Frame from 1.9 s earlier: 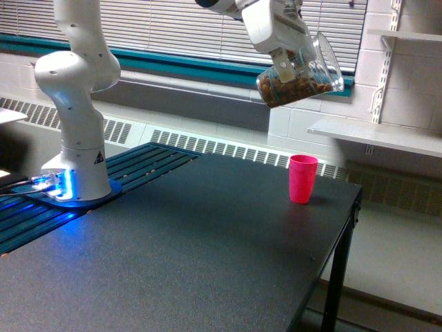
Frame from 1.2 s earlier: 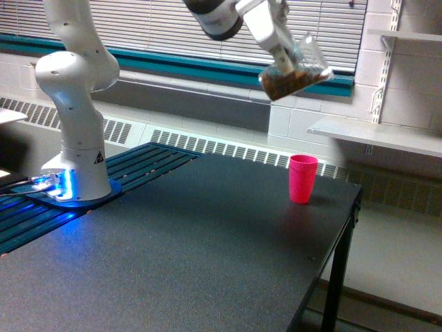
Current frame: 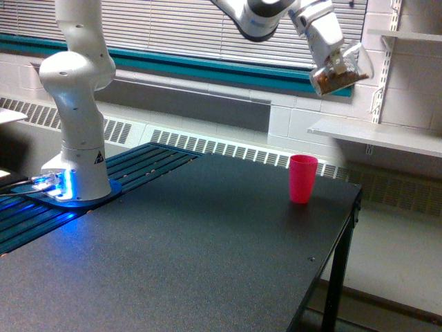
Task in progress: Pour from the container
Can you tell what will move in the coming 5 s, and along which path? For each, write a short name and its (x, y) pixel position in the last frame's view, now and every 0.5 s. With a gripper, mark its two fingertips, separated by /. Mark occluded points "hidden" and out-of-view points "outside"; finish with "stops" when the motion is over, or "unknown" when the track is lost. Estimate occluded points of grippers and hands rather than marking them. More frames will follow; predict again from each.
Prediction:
clear glass container: (342, 70) (340, 64) (329, 62) (320, 69) (311, 76) (304, 85) (301, 97) (302, 103) (309, 97) (310, 93) (304, 92)
brown almonds: (335, 82) (333, 77) (320, 73) (311, 80) (302, 87) (295, 96) (291, 107) (293, 112) (298, 107) (300, 103) (294, 102)
gripper: (339, 74)/(339, 74) (339, 69)/(338, 70) (327, 66)/(326, 67) (314, 66)/(313, 67) (306, 79)/(305, 80) (303, 90)/(302, 91) (299, 104)/(298, 105) (301, 108)/(300, 109) (307, 102)/(306, 103) (309, 97)/(307, 98) (307, 95)/(306, 96)

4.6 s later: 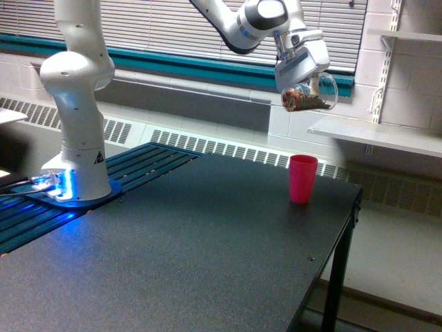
clear glass container: (310, 92) (303, 92) (295, 92) (289, 97) (281, 105) (281, 107) (283, 111) (288, 110) (287, 111) (289, 112) (303, 106)
brown almonds: (300, 102) (292, 102) (285, 102) (280, 106) (273, 113) (273, 116) (275, 120) (280, 122) (292, 155) (296, 175) (299, 185)
gripper: (309, 97)/(307, 98) (305, 93)/(304, 94) (294, 95)/(292, 96) (288, 101)/(287, 102) (281, 108)/(279, 109) (280, 111)/(279, 112) (282, 115)/(281, 116) (287, 113)/(285, 114) (287, 114)/(285, 115) (287, 114)/(285, 115) (300, 109)/(298, 109)

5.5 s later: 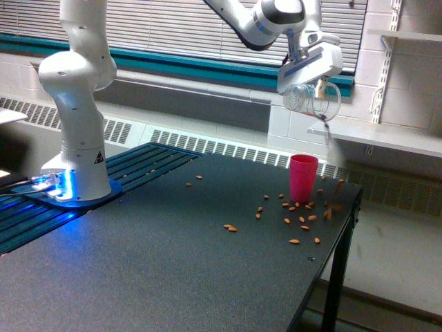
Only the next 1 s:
clear glass container: (313, 100) (311, 95) (300, 102)
gripper: (310, 102)/(308, 103) (309, 97)/(307, 98) (299, 103)/(297, 104)

